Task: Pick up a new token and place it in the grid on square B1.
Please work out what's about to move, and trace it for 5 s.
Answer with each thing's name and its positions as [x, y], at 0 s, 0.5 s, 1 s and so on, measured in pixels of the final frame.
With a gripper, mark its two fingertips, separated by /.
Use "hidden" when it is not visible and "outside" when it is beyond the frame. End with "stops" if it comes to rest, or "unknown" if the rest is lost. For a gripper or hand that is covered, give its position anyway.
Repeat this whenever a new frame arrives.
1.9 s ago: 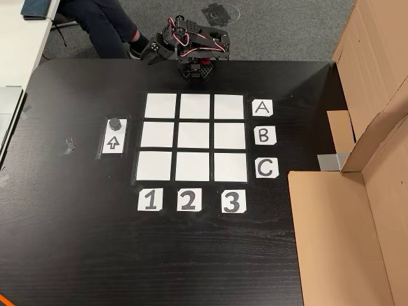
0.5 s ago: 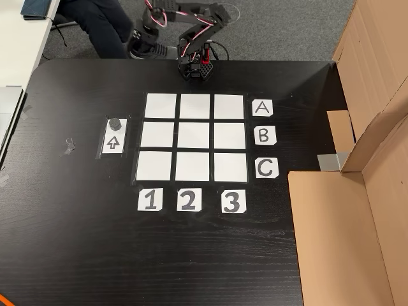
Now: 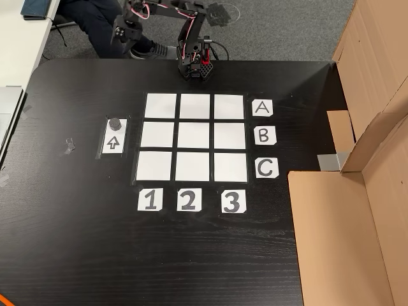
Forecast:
robot gripper: [112, 45]/[124, 54] [102, 71]/[114, 72] [99, 101]/[114, 98] [100, 112]/[115, 108] [103, 117]/[119, 113] [106, 121]/[122, 116] [106, 122]/[121, 118] [105, 125]/[120, 120] [105, 127]/[121, 122] [107, 129]/[123, 124] [109, 128]/[123, 124]

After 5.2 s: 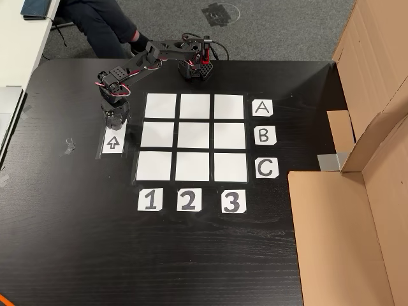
dark round token: [116, 124] [113, 119] [104, 103] [100, 87] [108, 78] [135, 92] [149, 112] [157, 126] [157, 130] stops
robot gripper: [110, 128]/[122, 124] [107, 123]/[119, 120] [98, 108]/[110, 106] [91, 92]/[105, 93] [98, 82]/[113, 84] [128, 97]/[142, 96] [143, 118]/[155, 114] [151, 132]/[163, 127] [151, 135]/[162, 130] stops

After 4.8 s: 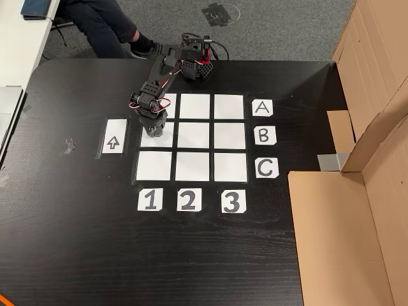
robot gripper: [151, 137]/[163, 131] [149, 138]/[162, 132] [147, 139]/[161, 132] [144, 137]/[159, 129] [141, 132]/[156, 125] [139, 108]/[156, 105] [141, 83]/[159, 84] [149, 66]/[164, 68] [150, 59]/[161, 60] [139, 58]/[147, 61] [132, 56]/[140, 60]

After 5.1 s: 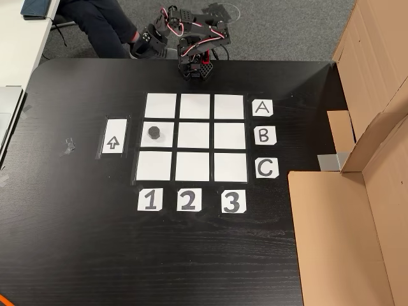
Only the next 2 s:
robot gripper: [131, 55]/[138, 59] [140, 59]/[145, 63] [143, 61]/[148, 64] stops

